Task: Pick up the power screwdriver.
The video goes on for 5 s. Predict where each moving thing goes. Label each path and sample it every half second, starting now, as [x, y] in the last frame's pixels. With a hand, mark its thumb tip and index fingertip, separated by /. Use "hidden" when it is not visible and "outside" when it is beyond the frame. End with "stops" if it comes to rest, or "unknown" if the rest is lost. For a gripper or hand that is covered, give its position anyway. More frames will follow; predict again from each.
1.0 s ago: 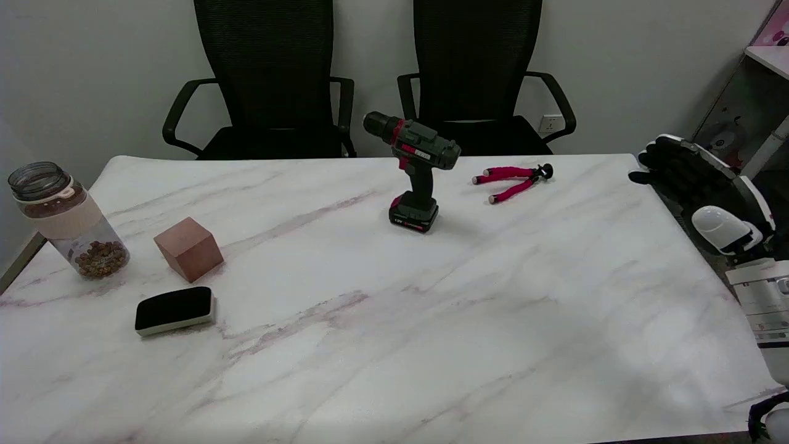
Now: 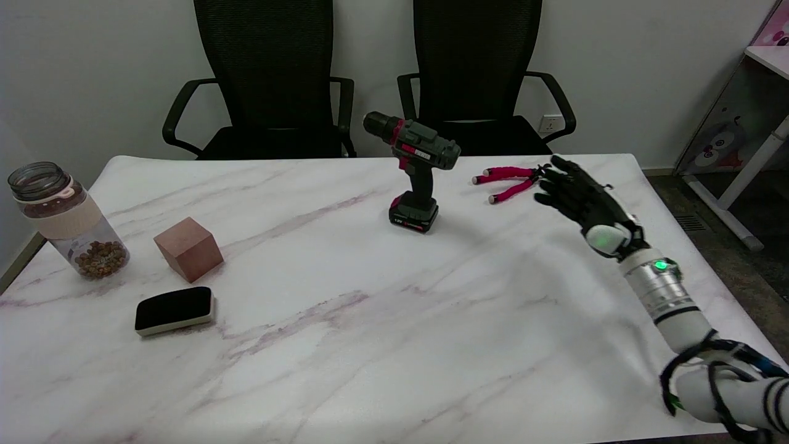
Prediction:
black and white five-fingered robot hand: [589, 236]/[554, 159] [501, 211]/[473, 153] [449, 191]/[434, 147] [429, 182]/[419, 148] [414, 178]/[407, 149] [405, 178]/[402, 150] [395, 176]/[398, 151] [389, 174]/[397, 153] [392, 173]/[399, 152] [401, 170]/[401, 151] [407, 168]/[405, 151]

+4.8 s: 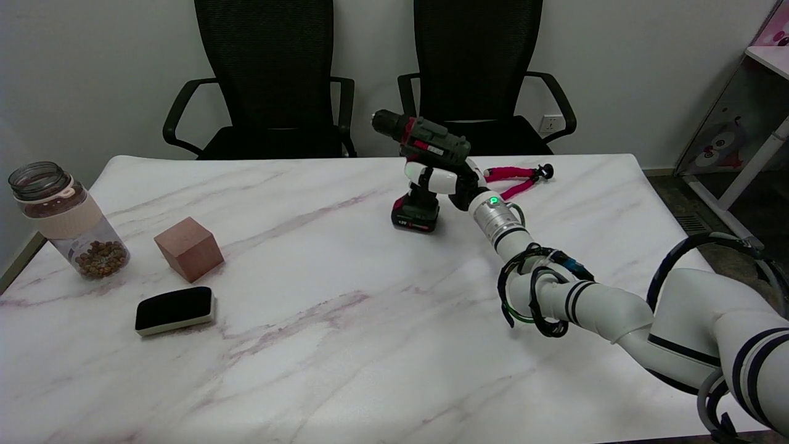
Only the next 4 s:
black and red power screwdriver: [420, 169] [430, 171] [434, 172] [432, 173] [426, 160] [418, 137] [415, 117] [427, 89] [434, 88]
black and white five-fingered robot hand: [406, 169]/[403, 150] [409, 166]/[408, 153] [411, 164]/[408, 153] [407, 161]/[403, 149] [399, 146]/[400, 135] [391, 123]/[395, 112] [388, 105]/[393, 92] [398, 75]/[404, 63] [403, 75]/[406, 62]

